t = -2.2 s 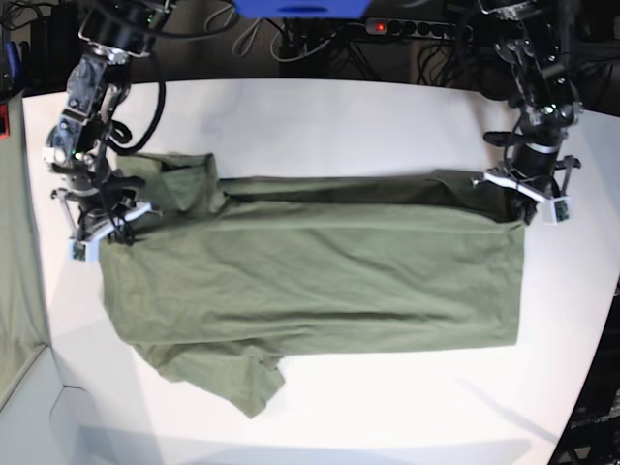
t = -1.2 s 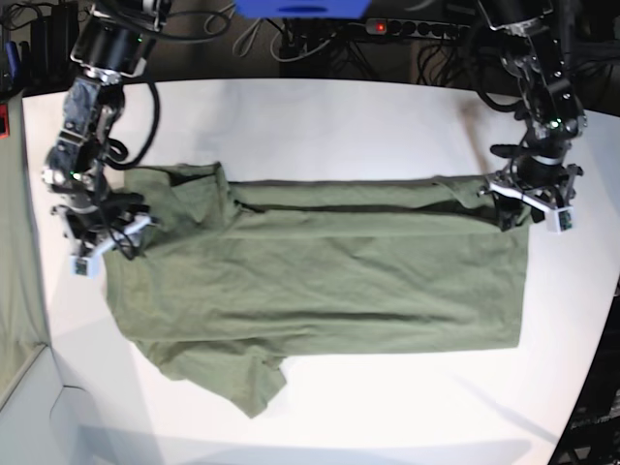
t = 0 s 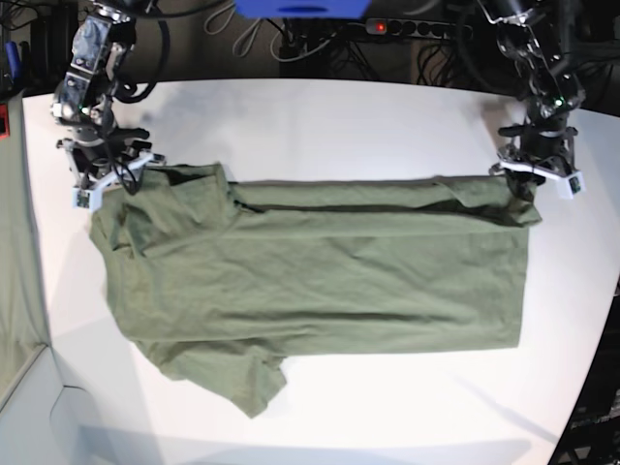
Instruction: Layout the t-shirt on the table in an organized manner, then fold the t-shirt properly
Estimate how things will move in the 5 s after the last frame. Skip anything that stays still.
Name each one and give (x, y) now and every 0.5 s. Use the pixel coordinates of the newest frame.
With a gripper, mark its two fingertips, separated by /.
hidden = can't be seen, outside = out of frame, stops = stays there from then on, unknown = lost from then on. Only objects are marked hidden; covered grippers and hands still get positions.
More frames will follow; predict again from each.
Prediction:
green t-shirt: (305, 273) (305, 273) (307, 273) (308, 273) (310, 273) (306, 246) (301, 219) (301, 208) stops
robot's left gripper: (531, 189)/(515, 197) (524, 198)/(523, 198) (524, 198)/(523, 199) (532, 199)/(531, 200) (531, 203)/(530, 204) (532, 186)/(531, 186) (539, 151)/(538, 151) (533, 125)/(532, 125) (541, 115)/(516, 121) (553, 145)/(524, 151) (573, 173)/(545, 182)
robot's right gripper: (139, 188)/(115, 183) (133, 200)/(131, 200) (152, 286)/(150, 286) (138, 268)/(104, 266) (136, 204)/(105, 200) (119, 183)/(116, 183) (109, 123)/(106, 123) (108, 115)/(106, 115) (113, 113)/(93, 113) (88, 142)/(68, 140) (80, 213)/(59, 209)

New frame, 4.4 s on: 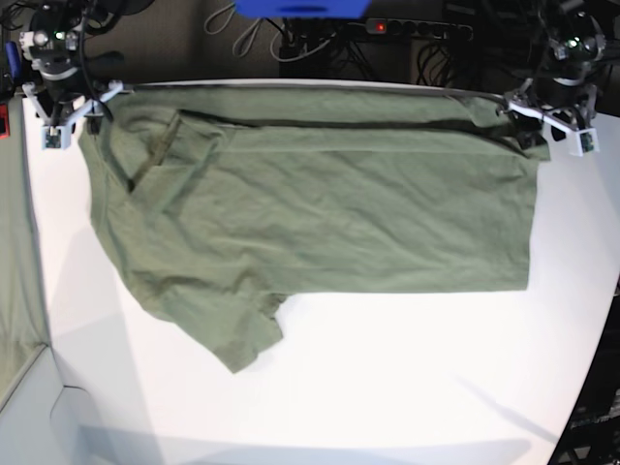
robot's left gripper: (552, 142)/(523, 148) (563, 160)/(534, 168) (581, 251)/(554, 264) (585, 270)/(555, 285) (571, 263)/(542, 277) (549, 270)/(521, 284) (546, 281)/(517, 294) (519, 288)/(489, 297) (507, 293)/(505, 294) (519, 319)/(518, 319) (521, 302)/(520, 302)
robot's right gripper: (96, 134)/(76, 133) (83, 190)/(62, 187) (143, 313)/(113, 311) (200, 353)/(162, 350) (194, 336)/(158, 333) (193, 327)/(176, 327) (186, 326)/(183, 326) (190, 324)/(187, 324) (190, 323)/(187, 323) (186, 333)/(183, 333) (153, 314)/(150, 314)

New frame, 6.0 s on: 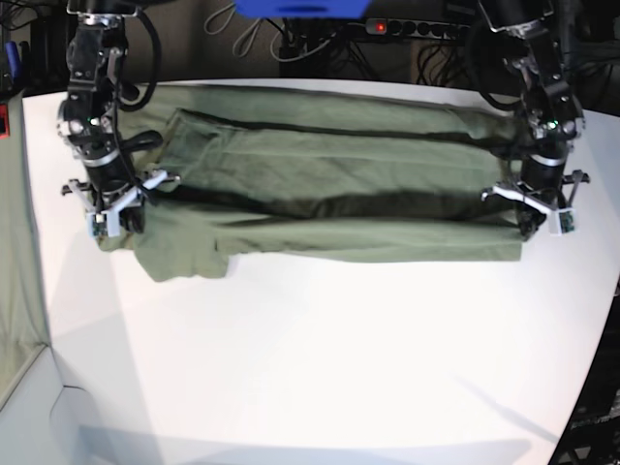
green t-shirt: (305, 177) (305, 172) (305, 171) (305, 171) (305, 171) (305, 169) (305, 168) (306, 163) (309, 159) stops
robot's left gripper: (525, 235)/(524, 235) (519, 215)/(519, 215) (521, 219)/(520, 219) (527, 226)/(526, 226) (518, 206)/(517, 206) (521, 205)/(520, 205) (525, 214)/(525, 214) (540, 213)/(540, 213) (541, 203)/(540, 203) (540, 185)/(528, 187) (544, 184)/(526, 187)
robot's right gripper: (140, 235)/(138, 235) (140, 214)/(137, 214) (143, 207)/(141, 207) (148, 207)/(146, 208) (159, 193)/(157, 194) (159, 194)/(157, 194) (153, 197)/(151, 198) (154, 188)/(151, 189) (157, 172)/(155, 172) (160, 169)/(157, 169) (168, 167)/(147, 171)

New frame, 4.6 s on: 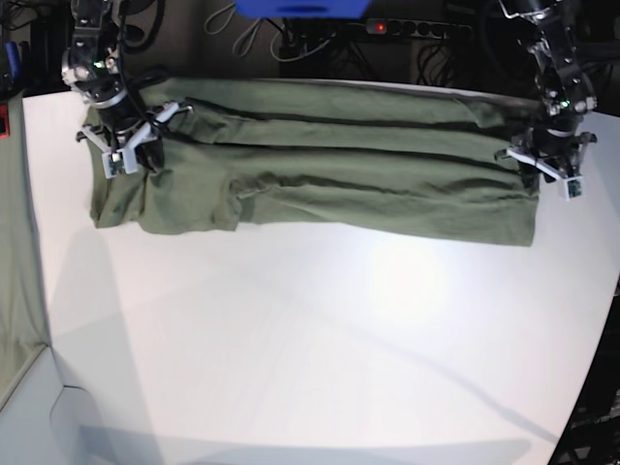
robot's left gripper: (543, 184)/(526, 188) (544, 184)/(526, 187) (553, 182)/(518, 189) (578, 182)/(544, 193) (595, 180)/(561, 192) (595, 192)/(561, 204) (596, 191)/(562, 203) (594, 192)/(561, 204) (588, 184)/(558, 200) (577, 174)/(543, 195) (559, 183)/(523, 199)
robot's right gripper: (161, 168)/(156, 169) (168, 167)/(147, 171) (173, 167)/(142, 173) (169, 221)/(135, 227) (171, 226)/(139, 229) (163, 218)/(154, 219) (147, 214)/(145, 214) (150, 177)/(137, 178) (152, 182)/(123, 185) (193, 170)/(164, 175) (199, 168)/(169, 173)

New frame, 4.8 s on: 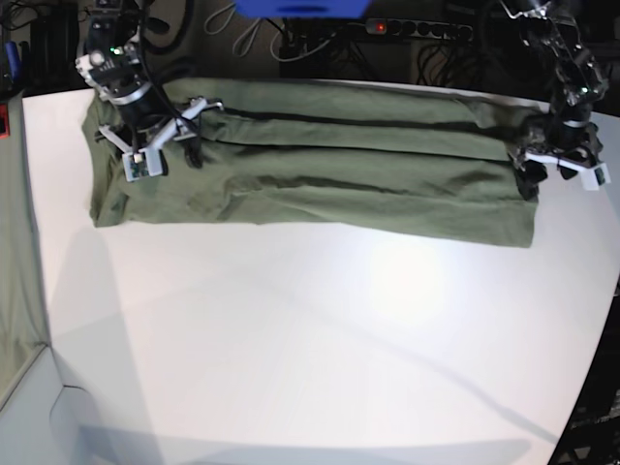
green t-shirt: (310, 158) (310, 158) (310, 158) (311, 159) (313, 162) (302, 162) (263, 159) (252, 157) stops
robot's left gripper: (562, 183)/(526, 199) (558, 181)/(522, 198) (538, 185)/(510, 197) (522, 189)/(520, 189) (535, 213)/(533, 214) (483, 218)/(480, 218) (331, 197)/(329, 196) (290, 176)/(288, 175) (282, 177)/(273, 172) (280, 201)/(263, 191) (369, 190)/(353, 183)
robot's right gripper: (199, 168)/(170, 173) (199, 167)/(169, 173) (199, 167)/(170, 173) (202, 167)/(173, 173) (218, 155)/(191, 161) (217, 161)/(190, 167) stops

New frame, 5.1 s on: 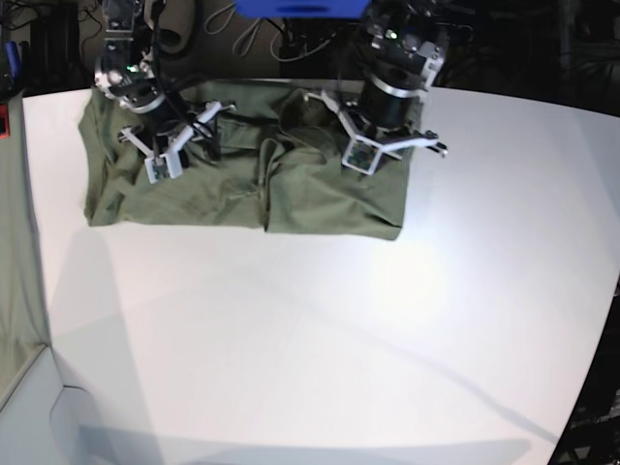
robot's left gripper: (346, 170)/(337, 165) (263, 142)/(259, 137) (400, 198)/(394, 195) (433, 191)/(400, 185) (429, 187)/(398, 183) (432, 183)/(401, 179) (432, 182)/(401, 179) (431, 182)/(400, 179) (431, 182)/(400, 179) (441, 183)/(410, 182) (451, 183)/(421, 185)
robot's right gripper: (217, 161)/(190, 166) (217, 161)/(190, 166) (206, 175)/(177, 182) (180, 169)/(135, 177) (150, 173)/(105, 177) (147, 178)/(105, 181) (138, 176)/(98, 178) (136, 178)/(97, 178) (164, 176)/(150, 177) (150, 177)/(144, 178) (170, 201)/(165, 204)

